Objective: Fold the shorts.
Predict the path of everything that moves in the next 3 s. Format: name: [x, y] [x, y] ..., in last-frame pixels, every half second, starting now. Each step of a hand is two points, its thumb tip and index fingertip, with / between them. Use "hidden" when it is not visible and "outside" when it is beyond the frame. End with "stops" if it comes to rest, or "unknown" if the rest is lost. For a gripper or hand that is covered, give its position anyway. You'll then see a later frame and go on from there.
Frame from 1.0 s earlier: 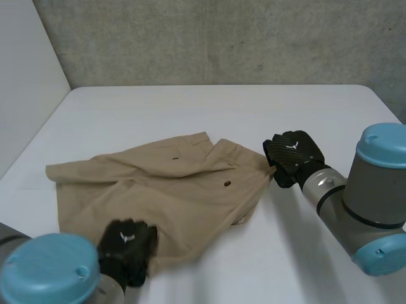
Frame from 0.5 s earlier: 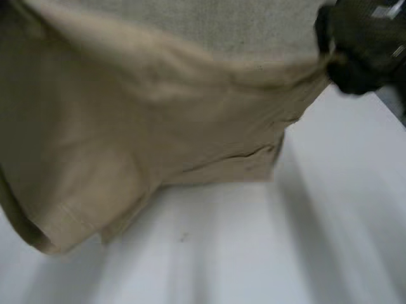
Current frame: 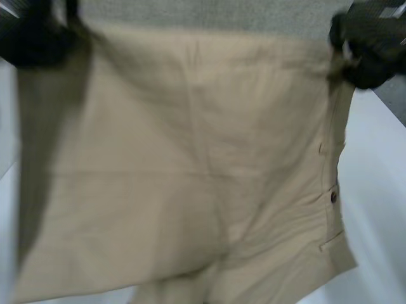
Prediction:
khaki shorts: [183, 168] [218, 149] [213, 170] [213, 174] stops
left black-gloved robot hand: [81, 38]/[76, 24] [129, 52]/[131, 38] [131, 103]/[139, 49] [145, 186]/[155, 126] [161, 277]/[174, 219] [164, 258]/[171, 236] [165, 263]/[173, 241]
right black-gloved robot hand: [346, 71]/[337, 48] [303, 71]/[298, 56] [304, 131]/[291, 85] [309, 162]/[293, 121] [314, 187]/[298, 160] [311, 177]/[299, 161] [315, 172]/[307, 160]

